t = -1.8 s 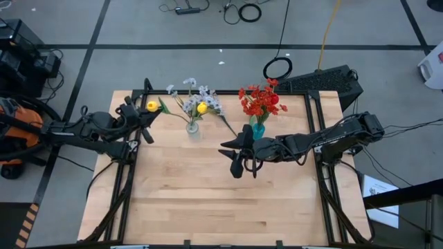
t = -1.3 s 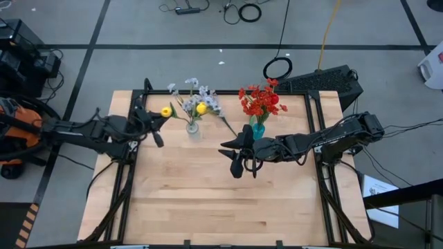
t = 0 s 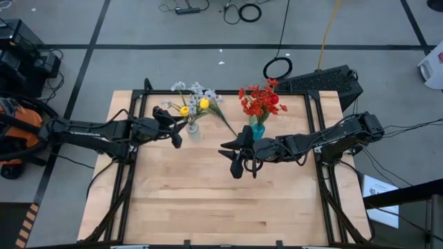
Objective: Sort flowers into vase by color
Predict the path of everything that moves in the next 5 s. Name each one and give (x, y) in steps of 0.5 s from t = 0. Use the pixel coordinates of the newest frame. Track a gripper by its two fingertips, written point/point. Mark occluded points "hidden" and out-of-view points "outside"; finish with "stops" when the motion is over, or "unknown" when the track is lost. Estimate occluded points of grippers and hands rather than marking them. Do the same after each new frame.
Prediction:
red tulip: (251, 130) (251, 130) (251, 130) (251, 130) (251, 130) (249, 133) (241, 148) (236, 161) (233, 174) stops
robot's left gripper: (184, 117)/(187, 122) (177, 115)/(180, 120) (167, 118)/(170, 124) stops
robot's right gripper: (219, 151)/(221, 146) (216, 155)/(218, 150) (213, 162)/(215, 159) (234, 159)/(234, 159) (248, 159)/(249, 159) (246, 161)/(250, 161) (248, 170)/(249, 170) (259, 196)/(259, 196) (261, 198)/(263, 195) (237, 178)/(240, 173) (234, 177)/(237, 173)

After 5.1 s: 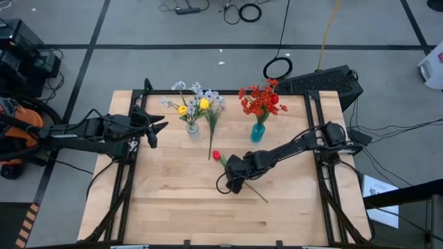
red tulip: (235, 172) (238, 164) (241, 155) (248, 144) (268, 123) (281, 108) (277, 106) (268, 109) (262, 114) (260, 118) (261, 119)
robot's left gripper: (165, 117)/(168, 123) (165, 117)/(168, 123) (165, 117)/(168, 123) (165, 117)/(168, 123) (166, 116)/(169, 121) (169, 116)/(172, 122) (172, 119)/(176, 125) (173, 119)/(176, 125) (175, 121)/(178, 127) (178, 124)/(181, 129) (188, 130)/(191, 133)
robot's right gripper: (235, 177)/(238, 173) (238, 176)/(239, 175) (239, 168)/(239, 168) (250, 154)/(250, 154) (259, 137)/(259, 137) (273, 115)/(273, 115) (273, 110)/(273, 109) (264, 115)/(264, 115) (258, 122)/(259, 121) (260, 123)/(262, 118) (279, 124)/(281, 119)

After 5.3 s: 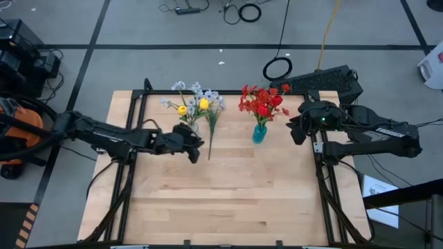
white flower sprig: (213, 121) (213, 121) (216, 123) (220, 125) (216, 141) (209, 159) (207, 162) (206, 162) (205, 163) (204, 163) (200, 149)
robot's left gripper: (201, 139)/(204, 142) (212, 146)/(215, 148) (209, 150)/(213, 152) (209, 152)/(210, 153) (201, 166)/(201, 167) (177, 185)/(178, 185) (178, 179)/(182, 184) (197, 165)/(201, 170) (199, 167)/(203, 172) (202, 170)/(203, 171) (198, 154)/(198, 154)

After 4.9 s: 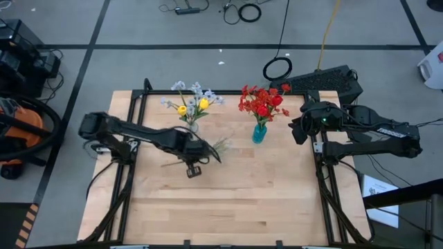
white flower sprig: (201, 154) (196, 126) (192, 120) (195, 113) (197, 109) (198, 109) (199, 109) (193, 111) (189, 110) (186, 112) (186, 113)
robot's left gripper: (197, 159)/(197, 159) (193, 135)/(193, 135) (195, 128)/(195, 128) (197, 122)/(197, 123) (200, 116)/(200, 117) (202, 117)/(202, 117) (199, 113)/(199, 113) (196, 113)/(196, 114) (194, 116)/(194, 117) (190, 120)/(191, 120) (190, 122)/(190, 122)
robot's right gripper: (289, 125)/(292, 122) (296, 134)/(300, 131) (299, 134)/(302, 131) (298, 130)/(302, 128) (298, 130)/(302, 127) (298, 130)/(301, 127) (298, 130)/(301, 127) (297, 130)/(301, 127) (295, 129)/(299, 126) stops

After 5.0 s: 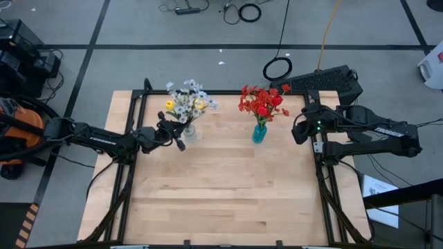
white flower sprig: (186, 113) (186, 114) (186, 118) (186, 124) stops
robot's left gripper: (190, 122)/(190, 122) (191, 122)/(191, 123) (190, 120)/(193, 124) (189, 122)/(191, 127) (183, 123)/(185, 128) (179, 134)/(180, 139) (177, 146)/(177, 148) (180, 151)/(180, 151) (171, 147)/(171, 148) stops
robot's right gripper: (294, 128)/(297, 125) (292, 127)/(296, 125) (292, 127)/(296, 125) (292, 127)/(296, 125) (292, 127)/(296, 124) (292, 123)/(295, 121) (292, 124)/(296, 121) (290, 123)/(294, 120) (290, 122)/(294, 120) (290, 125)/(293, 123) (282, 128)/(282, 128)

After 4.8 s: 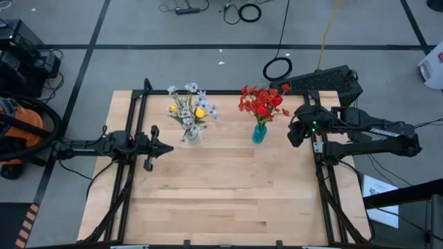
robot's right gripper: (289, 127)/(290, 126) (265, 138)/(265, 138) (258, 151)/(258, 151) (267, 160)/(267, 160) (279, 155)/(279, 155) (279, 159)/(279, 159) (278, 155)/(278, 155) stops

